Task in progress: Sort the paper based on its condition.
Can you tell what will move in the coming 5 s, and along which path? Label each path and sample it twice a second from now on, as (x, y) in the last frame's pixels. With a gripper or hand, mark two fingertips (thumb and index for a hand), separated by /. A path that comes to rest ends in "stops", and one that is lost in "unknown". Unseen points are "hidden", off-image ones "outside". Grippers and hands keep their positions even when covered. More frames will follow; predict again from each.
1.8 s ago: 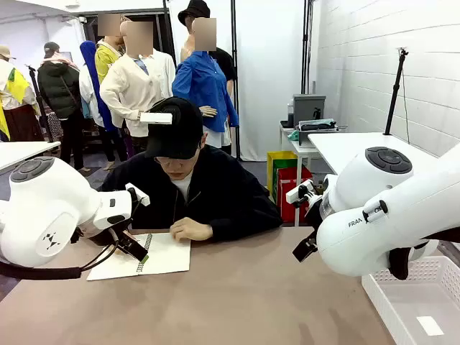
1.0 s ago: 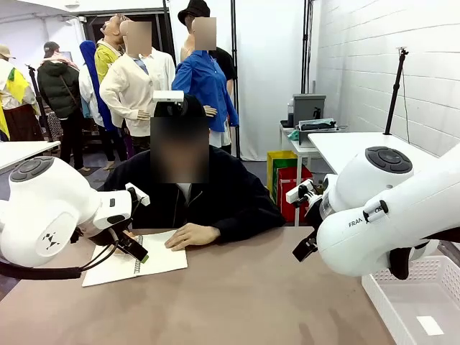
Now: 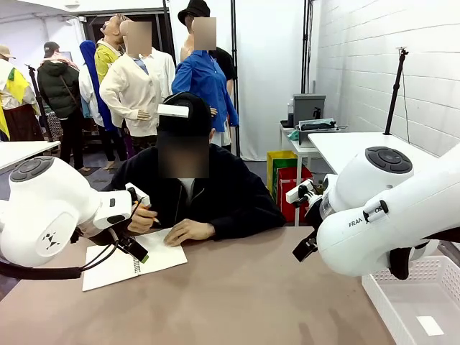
orange pencil: (147, 213) (156, 236) (160, 241) stops
hand on the left: (154, 214)/(156, 219) (167, 246)/(171, 249) (169, 247)/(172, 251) (168, 244)/(172, 250) stops
hand on the right: (171, 233)/(165, 241) (175, 236)/(170, 247) stops
robot's left gripper: (152, 263)/(130, 248) (154, 253)/(130, 242) (148, 225)/(125, 214) (134, 188)/(114, 178) (117, 182)/(97, 174) (99, 177)/(78, 170) (115, 167)/(93, 159) (120, 162)/(98, 155) stops
robot's right gripper: (324, 243)/(300, 260) (312, 241)/(283, 253) (300, 220)/(271, 234) (309, 171)/(280, 186) (339, 129)/(311, 140) (347, 135)/(320, 146) (345, 149)/(320, 162) stops

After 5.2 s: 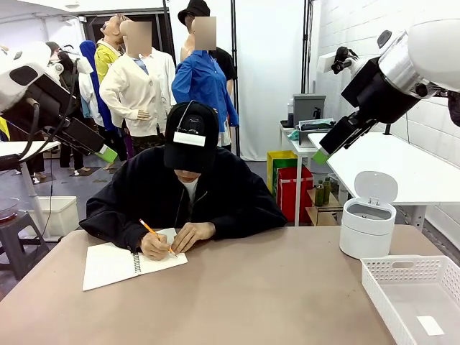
white spiral notebook: (134, 258) (134, 258) (134, 258) (134, 258) (135, 258) (137, 258) (140, 257) (144, 256) stops
orange pencil: (159, 239) (160, 239) (158, 239) (156, 238) (135, 246) (110, 256) (117, 253) (124, 250) stops
white sheet of paper: (159, 252) (159, 252) (159, 252) (159, 252) (160, 252) (162, 253) (165, 254) (168, 255) stops
hand on the left: (165, 242)/(170, 249) (167, 243)/(172, 249) (166, 243)/(170, 248) (163, 242)/(168, 248) (139, 253)/(137, 259) (110, 267)/(99, 274) (123, 264)/(114, 274) (137, 261)/(129, 274) (137, 261)/(130, 274) (137, 261)/(130, 274) (139, 260)/(134, 272)
hand on the right: (177, 236)/(172, 249) (177, 236)/(172, 249) (177, 236)/(172, 249) (177, 236)/(172, 249) (173, 234)/(167, 246) (168, 232)/(160, 243) (161, 243)/(153, 256) (154, 254)/(146, 270) (153, 255)/(144, 273) (149, 255)/(139, 272) (170, 257)/(162, 262)
robot's right gripper: (343, 147)/(319, 160) (327, 139)/(304, 151) (325, 131)/(302, 144) stops

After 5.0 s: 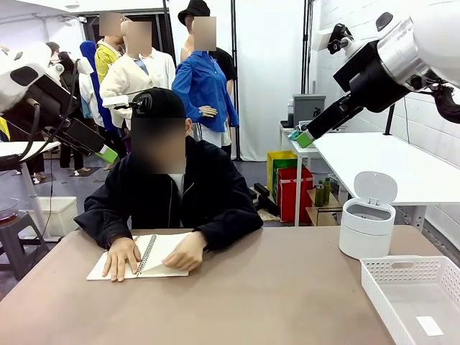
white sheet of paper: (168, 252) (169, 251) (169, 251) (169, 251) (167, 250) (166, 250) (166, 250) (166, 248) (165, 244) (166, 238) (170, 238)
hand on the right: (170, 257)/(162, 262) (179, 253)/(175, 260) (168, 247)/(172, 256) (171, 253)/(176, 260) (179, 247)/(174, 257) (182, 242)/(173, 255) (182, 242)/(172, 256) (183, 241)/(173, 256) (184, 237)/(177, 248) (187, 233)/(178, 244) (187, 230)/(179, 240)

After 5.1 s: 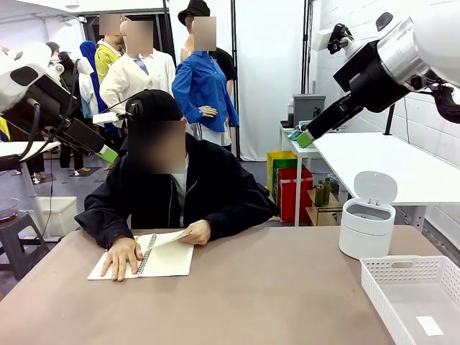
white sheet of paper: (171, 238) (184, 231) (190, 226) (185, 223) (172, 206) (165, 197) (170, 200) (177, 201) (217, 206) (268, 237) (286, 258)
hand on the left: (141, 259)/(135, 272) (141, 259)/(135, 272) (141, 259)/(135, 272) (147, 247)/(143, 260) (167, 199)/(175, 207) (159, 192)/(169, 197) (168, 190)/(177, 199) (171, 195)/(186, 213) (154, 198)/(177, 213) (141, 198)/(162, 207) (134, 219)/(140, 228)
hand on the right: (187, 230)/(180, 239) (198, 226)/(189, 236) (205, 223)/(195, 234) (200, 221)/(191, 231) (179, 210)/(181, 217) (174, 183)/(167, 192) (174, 188)/(163, 194) (172, 189)/(168, 197) (208, 198)/(209, 208) (255, 240)/(269, 247) (237, 256)/(252, 263)

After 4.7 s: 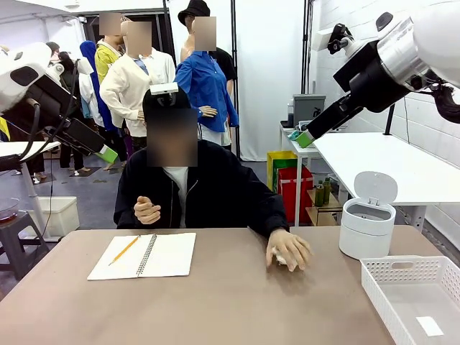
white spiral notebook: (144, 256) (144, 256) (144, 256) (141, 255) (135, 256) (125, 257) stops
orange pencil: (124, 250) (124, 250) (124, 249) (126, 243) (133, 233) (142, 225) (148, 238) (150, 239) (151, 240) (148, 240) (147, 239)
hand on the left: (139, 198)/(159, 208) (130, 233)/(127, 241) (123, 253)/(111, 258) (132, 246)/(123, 254) (142, 234)/(138, 245) (148, 222)/(153, 234) (156, 240)/(163, 249) (158, 242)/(164, 250) (160, 244)/(164, 251) (157, 243)/(161, 251) (155, 241)/(159, 250)
hand on the right: (269, 264)/(292, 270) (216, 250)/(226, 259) (184, 247)/(186, 259) (185, 246)/(182, 263) (182, 242)/(175, 259) (174, 239)/(168, 251) stops
robot's right gripper: (325, 130)/(302, 144) (325, 130)/(302, 144) (326, 138)/(303, 150) (325, 185)/(302, 195) (310, 210)/(289, 221) (310, 211)/(290, 222) (310, 224)/(290, 236) (307, 243)/(289, 256) (302, 253)/(285, 267) (298, 258)/(281, 272) (298, 258)/(281, 272)

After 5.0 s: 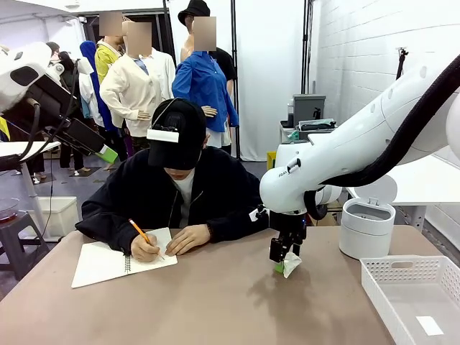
white spiral notebook: (125, 257) (125, 257) (125, 257) (125, 257) (125, 257) (125, 257) (126, 257) (131, 255) (145, 253) stops
orange pencil: (147, 239) (147, 240) (148, 241) (147, 240) (146, 241) (143, 240) (129, 238) (117, 247) (119, 256) (121, 258) (122, 260)
white sheet of paper: (287, 262) (286, 261) (283, 257) (282, 237) (302, 192) (342, 172) (370, 184) (370, 194) (369, 197) (367, 205) (367, 208)
hand on the left: (155, 241)/(159, 250) (155, 242)/(159, 250) (155, 242)/(159, 250) (154, 242)/(159, 250) (153, 243)/(157, 251) (150, 242)/(154, 249) (139, 237)/(140, 246) (130, 246)/(116, 258) (123, 255)/(114, 269) (127, 253)/(120, 269) (139, 250)/(130, 266)
hand on the right: (172, 241)/(166, 252) (172, 241)/(166, 252) (172, 241)/(166, 252) (172, 241)/(166, 252) (172, 241)/(166, 252) (172, 241)/(166, 252) (173, 238)/(166, 251) (178, 227)/(167, 244) (163, 242)/(154, 262) (155, 250)/(146, 270) (164, 252)/(164, 266)
robot's right gripper: (298, 258)/(281, 272) (296, 261)/(283, 272) (291, 264)/(286, 268) (284, 247)/(283, 248) (304, 200)/(302, 201) (346, 173)/(344, 174) (374, 191)/(372, 192) (372, 200)/(370, 201) (372, 201)/(371, 202) (369, 210)/(367, 210) (371, 209)/(370, 210)

